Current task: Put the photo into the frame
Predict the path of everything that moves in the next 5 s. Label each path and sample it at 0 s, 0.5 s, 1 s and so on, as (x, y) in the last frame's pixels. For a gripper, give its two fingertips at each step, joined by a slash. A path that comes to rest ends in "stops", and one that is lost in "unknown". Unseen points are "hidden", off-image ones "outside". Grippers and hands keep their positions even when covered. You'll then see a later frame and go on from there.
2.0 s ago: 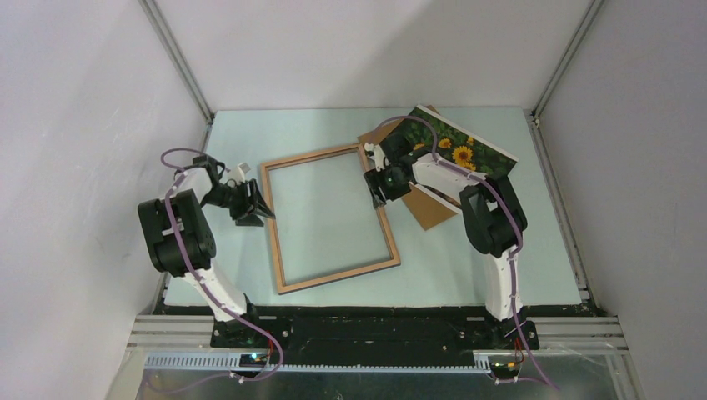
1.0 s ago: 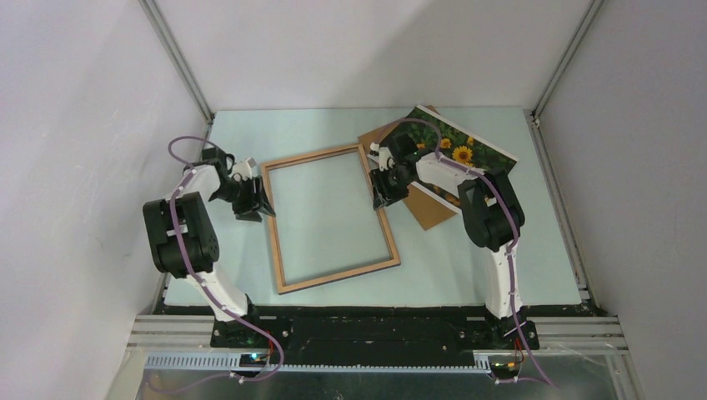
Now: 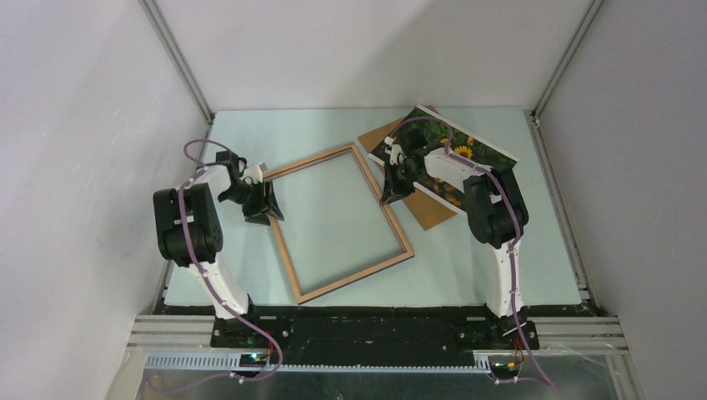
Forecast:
robot's left gripper: (272, 223)/(284, 219) (277, 222)/(288, 217) (275, 222)/(288, 214) (270, 223)/(283, 215) (268, 223)/(282, 215) (257, 217)/(272, 210) (249, 213)/(266, 207) (250, 216)/(268, 211) stops
robot's right gripper: (384, 202)/(385, 202) (385, 197)/(386, 197) (385, 195)/(386, 195) (382, 187)/(382, 187) (379, 188)/(385, 189) (381, 198)/(390, 197) stops

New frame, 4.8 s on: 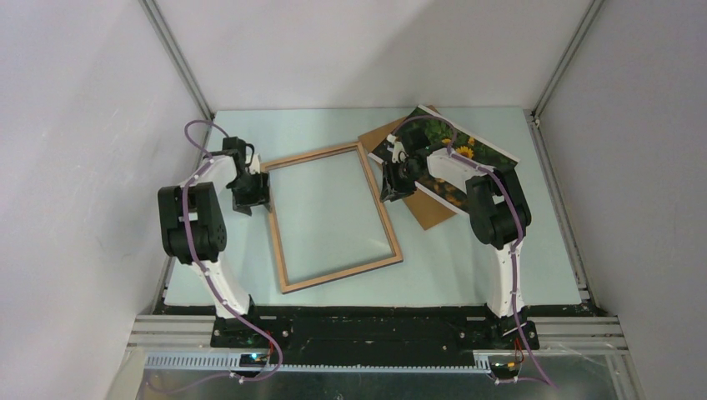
robot's left gripper: (253, 214)/(271, 211) (256, 213)/(274, 210) (258, 213)/(278, 210) (259, 213)/(279, 210) (259, 213)/(279, 209) (257, 212)/(279, 208) (265, 208)/(288, 202) (263, 209)/(286, 204) (259, 211)/(283, 208) (268, 212)/(290, 209) (271, 216)/(285, 212)

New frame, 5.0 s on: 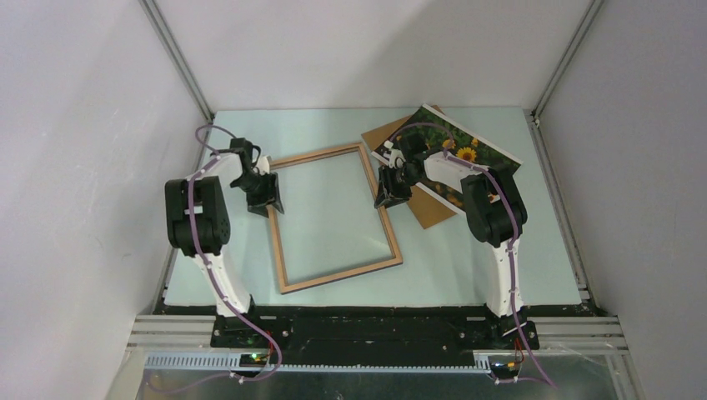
robot's left gripper: (271, 215)/(283, 212) (270, 213)/(273, 212) (263, 211)/(274, 207) (265, 217)/(282, 210) (271, 216)/(276, 214) (270, 215)/(273, 214) (269, 213)/(269, 213) (261, 214)/(274, 207) (268, 218)/(280, 211) (273, 216)/(276, 214) (271, 214)/(272, 213)

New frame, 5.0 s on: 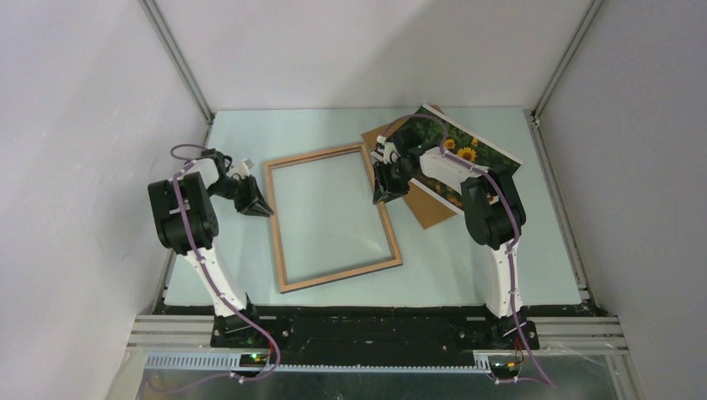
robot's left gripper: (271, 214)/(272, 213) (268, 211)/(268, 211) (269, 208)/(269, 208) (254, 219)/(260, 214) (255, 220)/(265, 210) (265, 219)/(270, 213) (267, 217)/(267, 216) (265, 212)/(265, 212) (270, 204)/(270, 204) (281, 202)/(281, 202) (287, 200)/(287, 200)

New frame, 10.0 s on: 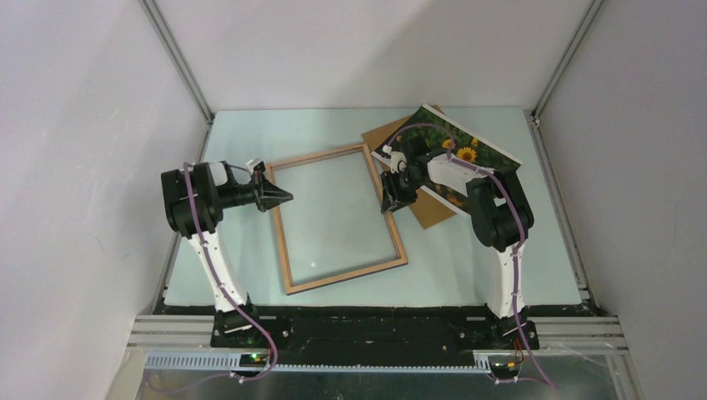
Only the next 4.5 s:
robot's left gripper: (293, 196)/(293, 196) (291, 197)/(291, 196) (292, 202)/(291, 198) (294, 207)/(292, 201) (296, 209)/(294, 202) (295, 203)/(294, 195) (293, 197)/(293, 188) (291, 206)/(295, 198) (294, 211)/(295, 210) (296, 211)/(296, 211)

